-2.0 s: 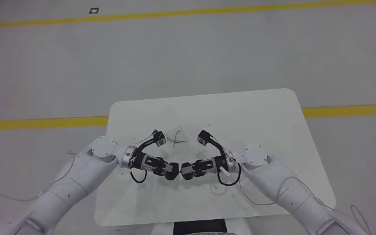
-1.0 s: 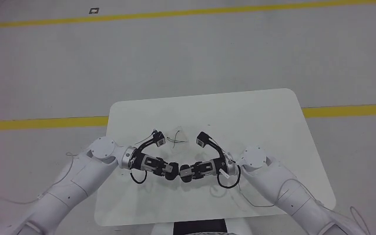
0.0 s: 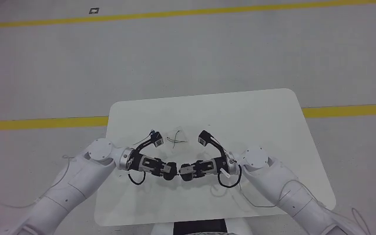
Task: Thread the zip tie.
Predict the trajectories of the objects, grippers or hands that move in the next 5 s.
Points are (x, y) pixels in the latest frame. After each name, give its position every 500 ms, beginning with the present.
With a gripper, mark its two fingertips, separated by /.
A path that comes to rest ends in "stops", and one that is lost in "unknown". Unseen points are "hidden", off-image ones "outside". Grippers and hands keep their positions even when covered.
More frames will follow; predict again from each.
black zip tie: (172, 172) (171, 169) (162, 162) (140, 149) stops
robot's left gripper: (177, 173)/(177, 173) (177, 171)/(177, 171) (165, 155)/(165, 155) (145, 148)/(145, 148) stops
robot's right gripper: (180, 172)/(180, 174) (190, 164)/(191, 169) (190, 164)/(191, 169) (190, 164)/(191, 169) (166, 164)/(182, 162) (160, 153)/(182, 152) (156, 137)/(182, 139) (157, 132)/(184, 135) (154, 136)/(181, 138) stops

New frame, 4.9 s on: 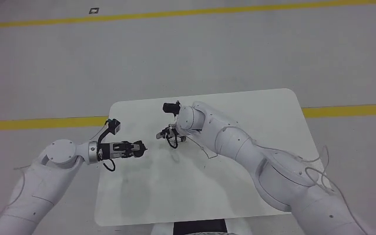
robot's right gripper: (155, 137)/(183, 137) (165, 139)/(175, 138) (169, 140)/(175, 140) (169, 142)/(177, 142) (170, 142)/(176, 142) (171, 143)/(175, 143) (173, 144)/(175, 144) (175, 144)/(175, 144) (173, 143)/(177, 143) (174, 143)/(175, 143) (173, 142)/(178, 142)

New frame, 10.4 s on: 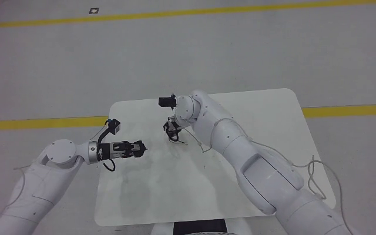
black zip tie: (168, 131) (164, 126) (163, 123) (164, 122) (164, 120) (167, 123) (168, 126) (166, 128) stops
black zip tie: (140, 149) (141, 149) (145, 145) (150, 141) (151, 139) (157, 140) (161, 142) stops
robot's left gripper: (145, 148)/(145, 148) (145, 148)/(145, 148) (150, 143)/(150, 143) (152, 139)/(152, 139) (156, 137)/(156, 137) (162, 139)/(162, 139) stops
robot's right gripper: (167, 133)/(167, 133) (164, 130)/(164, 130) (162, 124)/(163, 124) (164, 126)/(165, 126) (165, 122)/(165, 122) (167, 124)/(168, 123) (168, 126)/(169, 126) (165, 128)/(166, 128) stops

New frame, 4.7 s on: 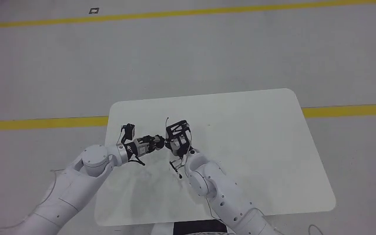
black zip tie: (166, 130) (165, 130) (165, 131) (165, 131) (165, 133) (165, 134) (164, 135) (164, 136) (165, 137) (156, 136) (154, 135)
black zip tie: (160, 142) (160, 142) (160, 142) (160, 142) (160, 142) (160, 142) (160, 142) (160, 142) (160, 142) (152, 142) (150, 141)
robot's left gripper: (164, 139)/(164, 139) (164, 139)/(164, 139) (164, 139)/(164, 139) (164, 139)/(164, 139) (164, 139)/(164, 139) (164, 139)/(164, 139) (164, 139)/(164, 139) (164, 139)/(164, 139) (164, 139)/(164, 139) (154, 139)/(154, 139) (154, 139)/(154, 139)
robot's right gripper: (166, 130)/(166, 130) (166, 130)/(166, 130) (165, 130)/(166, 130) (166, 130)/(166, 130) (163, 133)/(164, 133) (166, 133)/(167, 133) (164, 136)/(165, 135) (162, 136)/(168, 134) (155, 143)/(184, 130) (162, 141)/(186, 138) (161, 144)/(179, 148)

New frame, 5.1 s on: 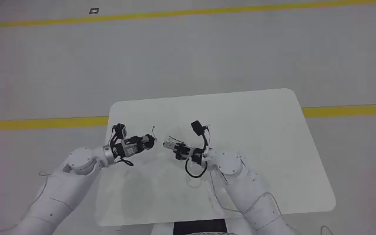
black zip tie: (154, 135) (152, 138) (150, 140) (150, 140) (152, 139) (152, 139) (152, 139) (152, 139) (152, 140) (154, 141) (158, 142)
robot's right gripper: (164, 143)/(178, 152) (173, 131)/(169, 156) (178, 129)/(168, 157) (175, 129)/(166, 159) (176, 129)/(165, 156) (165, 136)/(160, 150) (162, 138)/(159, 147) (162, 138)/(159, 146) (161, 139)/(159, 142) (161, 141)/(161, 142) (164, 141)/(164, 142)

